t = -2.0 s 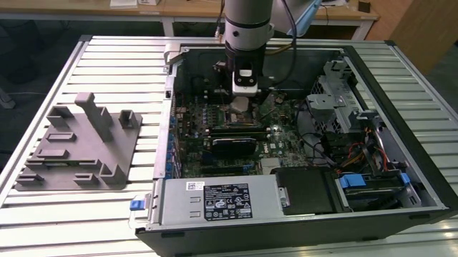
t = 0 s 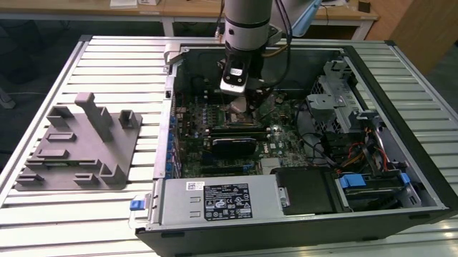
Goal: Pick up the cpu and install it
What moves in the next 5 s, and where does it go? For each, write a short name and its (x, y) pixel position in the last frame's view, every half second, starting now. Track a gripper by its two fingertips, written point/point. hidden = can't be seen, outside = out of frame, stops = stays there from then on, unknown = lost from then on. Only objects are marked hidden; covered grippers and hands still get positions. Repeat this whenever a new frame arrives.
gripper: (248, 112)/(235, 102) (248, 113)/(236, 102) (247, 114)/(236, 102) (246, 114)/(237, 102) (246, 115)/(238, 102) (245, 116)/(239, 103) (244, 116)/(239, 103) (243, 117)/(240, 104) stops

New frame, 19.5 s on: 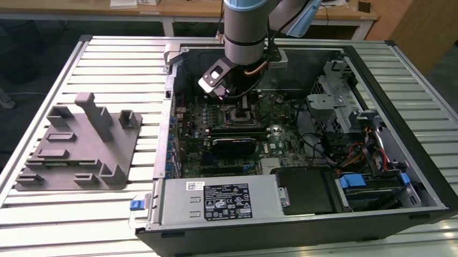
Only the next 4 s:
gripper: (240, 115)/(240, 115) (240, 115)/(240, 115) (240, 113)/(240, 112) (241, 109)/(241, 109) (241, 104)/(241, 104) stops

